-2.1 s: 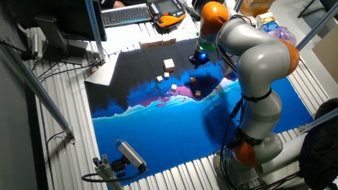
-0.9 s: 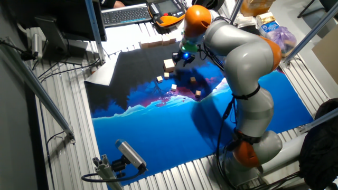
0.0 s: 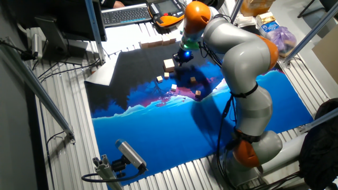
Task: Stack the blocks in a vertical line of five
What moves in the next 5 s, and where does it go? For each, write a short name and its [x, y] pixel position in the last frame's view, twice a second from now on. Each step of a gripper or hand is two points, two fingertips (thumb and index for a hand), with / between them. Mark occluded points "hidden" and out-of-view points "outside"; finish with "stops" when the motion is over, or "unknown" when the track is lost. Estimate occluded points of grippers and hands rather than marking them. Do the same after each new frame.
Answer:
large wooden cube: [169, 65] [169, 65] [169, 65] [169, 65] [169, 65] [169, 66] [170, 66] [172, 65] [181, 63] [189, 62] [191, 61]
gripper: [179, 65]/[179, 65] [171, 63]/[176, 64] [165, 60]/[175, 61] [162, 59]/[175, 60] [161, 61]/[174, 61] [162, 63]/[174, 63] [163, 64]/[173, 63] [166, 63]/[174, 62] [175, 61]/[183, 59] [184, 60]/[192, 58] [185, 61]/[193, 58]

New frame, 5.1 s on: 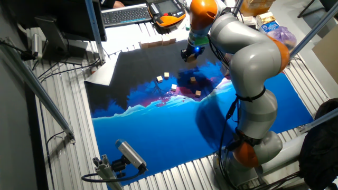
large wooden cube: [191, 61] [191, 62] [192, 61] [202, 55] [214, 51] [218, 49] [217, 49] [217, 49] [228, 42] [236, 41] [239, 43]
gripper: [185, 60]/[194, 59] [185, 60]/[194, 59] [187, 60]/[196, 58] [197, 53]/[205, 51] [209, 48]/[217, 46] [213, 46]/[222, 44] [210, 46]/[219, 45] [211, 46]/[220, 44] [222, 40]/[230, 38] [231, 39]/[239, 36] [234, 41]/[242, 38]

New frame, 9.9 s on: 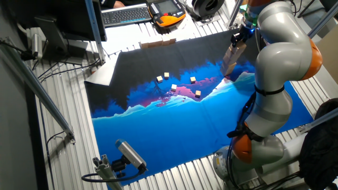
human hand: [123, 6]/[116, 8] [123, 6]/[116, 8] [123, 6]/[116, 8] [123, 6]/[116, 8] [123, 6]/[116, 8] [123, 6]/[116, 8] [123, 6]/[116, 8] [123, 6]/[116, 8] [123, 6]/[116, 8] [119, 6]/[120, 7] [123, 6]/[129, 9]
gripper: [233, 46]/[241, 43] [233, 46]/[241, 44] [232, 46]/[241, 44] [232, 45]/[242, 42] [232, 43]/[243, 40] [227, 42]/[238, 39] [223, 44]/[228, 43] [220, 48]/[220, 48] [213, 56]/[213, 56] [210, 61]/[210, 61] [210, 62]/[210, 62]

